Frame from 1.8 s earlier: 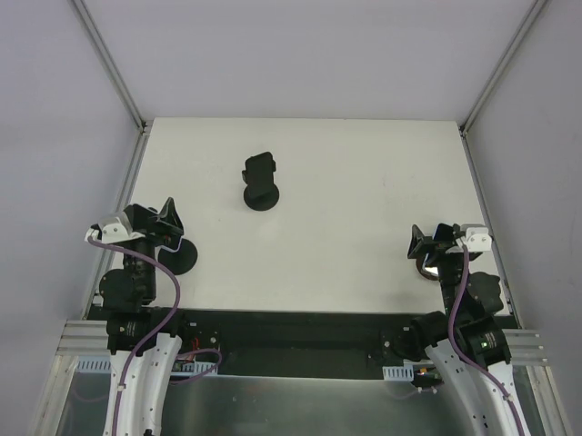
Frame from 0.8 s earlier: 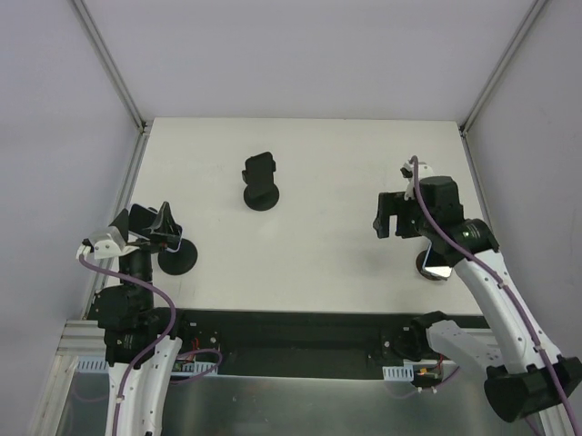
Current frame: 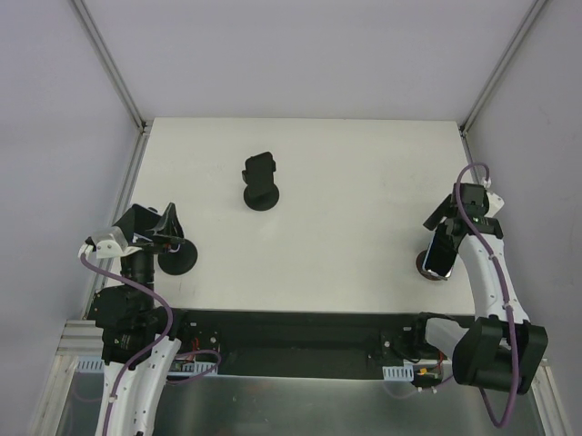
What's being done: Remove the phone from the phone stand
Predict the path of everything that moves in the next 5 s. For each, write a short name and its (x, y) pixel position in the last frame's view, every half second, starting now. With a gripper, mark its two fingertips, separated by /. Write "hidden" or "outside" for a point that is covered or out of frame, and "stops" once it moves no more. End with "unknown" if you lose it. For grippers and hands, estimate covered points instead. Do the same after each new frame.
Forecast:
phone with light blue case: (442, 253) (439, 251) (421, 241) (415, 237) (415, 237) (415, 237) (386, 235) (369, 233) stops
robot's right gripper: (436, 229)/(463, 250) (432, 235)/(458, 255) (419, 229)/(439, 241) (408, 220)/(434, 233) (408, 215)/(434, 230) (406, 225)/(431, 240) (384, 224)/(406, 229) (356, 229)/(377, 225) (359, 227)/(382, 225) (385, 203)/(414, 211) (448, 245)/(464, 274)

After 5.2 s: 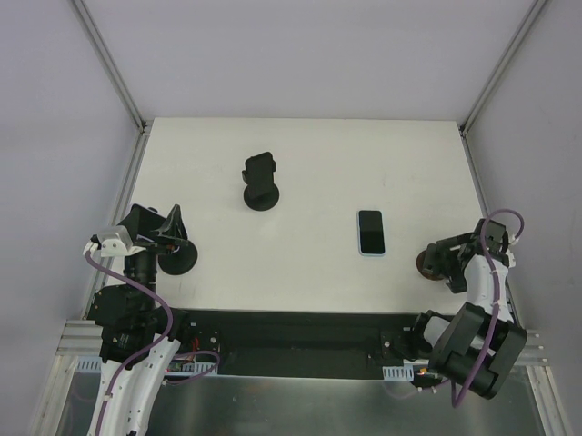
small phone stand with brown base: (434, 262) (413, 223) (405, 201) (404, 201) (402, 195) (394, 164) stops
black phone: (260, 173) (260, 173) (260, 173) (260, 173) (260, 173) (260, 173) (260, 173) (260, 173) (262, 177) (269, 194) (276, 209)
black clamp phone stand with round base: (261, 187) (261, 187) (261, 187) (261, 187) (261, 187) (261, 187) (261, 187) (261, 187) (261, 191) (266, 211) (272, 224)
robot's left gripper: (137, 206)/(176, 203) (136, 206)/(176, 204) (146, 203)/(184, 200) (185, 196)/(219, 198) (188, 199)/(221, 202) (196, 203)/(227, 206) (223, 181)/(251, 190) (243, 171)/(264, 181) (257, 178)/(261, 181) (267, 206)/(271, 209) (265, 212)/(279, 219)
robot's right gripper: (439, 251)/(449, 281) (424, 203)/(430, 231) (422, 160)/(430, 187) (407, 192)/(423, 216) (390, 189)/(406, 211) (383, 150)/(400, 169) (361, 182)/(384, 191) (338, 243)/(362, 238) (341, 248)/(366, 240) (330, 251)/(352, 239) (312, 236)/(334, 221)

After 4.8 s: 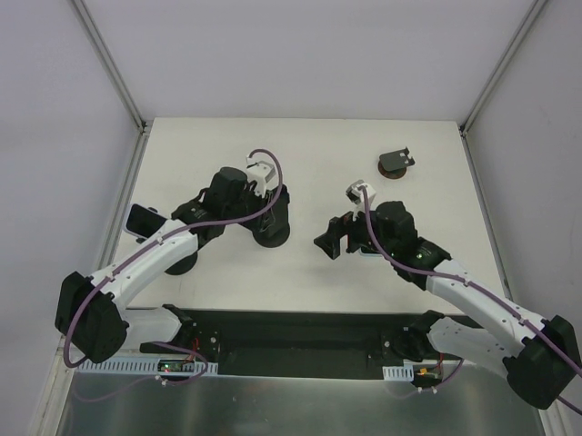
black phone: (276, 208) (276, 213) (276, 214) (272, 215) (271, 214) (272, 214) (273, 214) (274, 213) (278, 215) (286, 218) (291, 217)
black clamp phone stand with round base: (272, 223) (272, 224) (271, 224) (271, 224) (271, 224) (271, 224) (271, 224) (272, 224) (273, 226) (277, 229) (283, 228)
robot's left gripper: (270, 215)/(275, 218) (254, 195)/(281, 211) (208, 184)/(243, 192) (191, 178)/(226, 180) (211, 180)/(243, 191) (240, 201)/(262, 224) (254, 207)/(272, 225) (260, 209)/(272, 220) (269, 216)/(271, 219) (276, 223)/(278, 226) (264, 210)/(284, 231)
robot's right gripper: (315, 240)/(337, 224) (306, 223)/(330, 205) (270, 215)/(294, 193) (260, 210)/(285, 190) (258, 208)/(281, 190) (260, 208)/(281, 192) (260, 208)/(282, 192) (261, 207)/(283, 192) (265, 207)/(287, 193) (274, 212)/(293, 196) (281, 208)/(302, 194)

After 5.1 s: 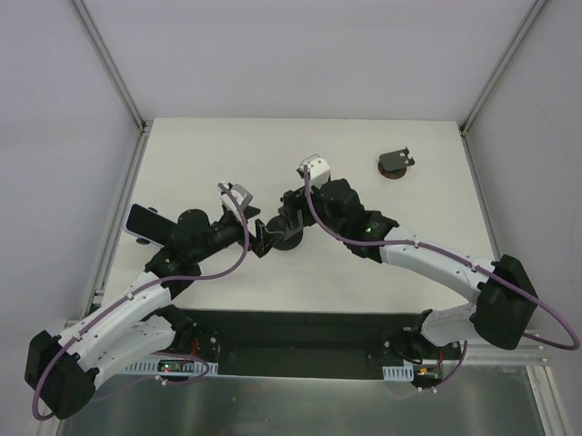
black phone: (291, 216) (291, 216) (291, 217) (289, 222) (285, 230) (281, 229) (279, 227) (282, 228) (282, 230) (287, 235) (291, 239)
black clamp phone stand with round base: (285, 227) (285, 227) (286, 229) (282, 235) (276, 242) (274, 242) (274, 242) (276, 243) (277, 244) (279, 246) (281, 248)
robot's left gripper: (262, 210)/(284, 230) (265, 205)/(288, 222) (279, 211)/(291, 220) (281, 221)/(285, 224) (277, 230)/(281, 234) (267, 228)/(270, 232) (269, 230)/(273, 234) (272, 231)/(275, 235) (271, 231)/(275, 235) (270, 235)/(273, 239) (266, 231)/(271, 236)
robot's right gripper: (280, 208)/(303, 196) (280, 210)/(304, 199) (280, 209)/(305, 199) (277, 211)/(300, 200) (273, 221)/(292, 206) (290, 213)/(291, 211) (274, 226)/(295, 204) (265, 223)/(289, 206) (264, 221)/(284, 206) (270, 228)/(285, 209) (277, 233)/(288, 213)

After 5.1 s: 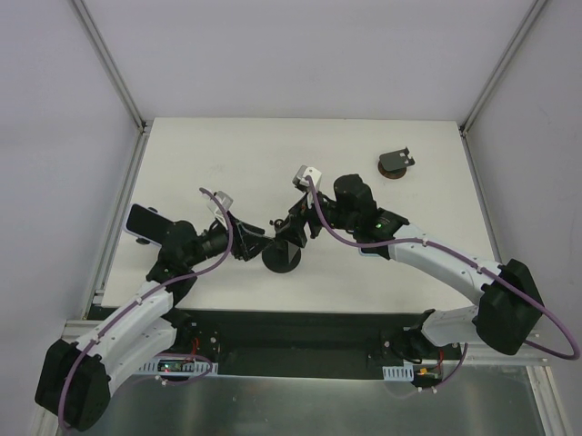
black phone: (292, 240) (292, 240) (291, 239) (290, 239) (294, 250) (296, 255) (297, 246) (341, 208) (387, 223) (400, 231) (400, 232)
robot's left gripper: (266, 230)/(273, 238) (274, 234)/(284, 246) (276, 234)/(285, 242) (277, 236)/(281, 240) (270, 234)/(270, 234) (263, 228)/(272, 236) (241, 210)/(263, 222) (197, 160)/(233, 171) (187, 167)/(226, 178) (171, 166)/(212, 175) (177, 167)/(216, 176)
robot's right gripper: (277, 232)/(289, 212) (277, 232)/(289, 212) (274, 234)/(287, 214) (273, 233)/(287, 213) (276, 251)/(284, 228) (277, 252)/(285, 229) (273, 232)/(284, 214) (330, 187)/(350, 175) (379, 202)/(404, 200) (394, 213)/(418, 213) (387, 216)/(409, 217)

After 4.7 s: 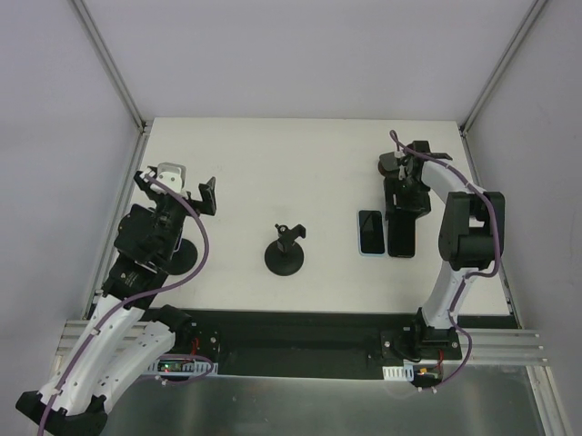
black clamp phone stand with round base: (285, 251) (285, 251) (285, 251) (285, 251) (285, 251) (285, 251) (285, 251) (285, 251) (285, 251) (284, 250) (295, 234)
robot's right gripper: (389, 218)/(412, 218) (386, 217)/(408, 217) (386, 217)/(408, 217) (384, 216)/(409, 217) (383, 213)/(408, 216) (380, 211)/(404, 215) (353, 194)/(376, 189) (306, 216)/(320, 201) (298, 229)/(308, 213) (298, 233)/(305, 221) (311, 213)/(312, 212)

